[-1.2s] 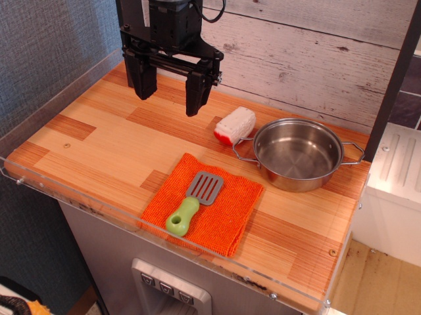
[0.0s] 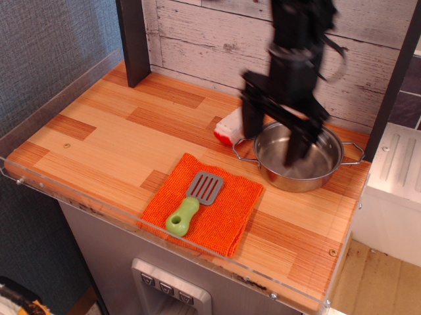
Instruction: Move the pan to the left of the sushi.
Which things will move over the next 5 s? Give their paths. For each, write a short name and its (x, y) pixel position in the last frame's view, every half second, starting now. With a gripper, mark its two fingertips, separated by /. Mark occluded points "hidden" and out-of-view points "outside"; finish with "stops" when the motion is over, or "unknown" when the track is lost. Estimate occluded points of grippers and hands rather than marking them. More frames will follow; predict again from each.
silver metal pan: (298, 154) (298, 154) (298, 154) (293, 140) (284, 117) (240, 112) (197, 107) (154, 102) (141, 103) (142, 111) (142, 111)
black robot gripper: (251, 138)/(290, 165) (271, 156)/(300, 180) (292, 174)/(310, 195) (299, 165)/(310, 179) (296, 136)/(304, 144) (256, 129)/(264, 137) (217, 122)/(225, 129) (177, 116)/(186, 122) (164, 109)/(180, 117) (160, 102)/(195, 111) (153, 100)/(202, 111)

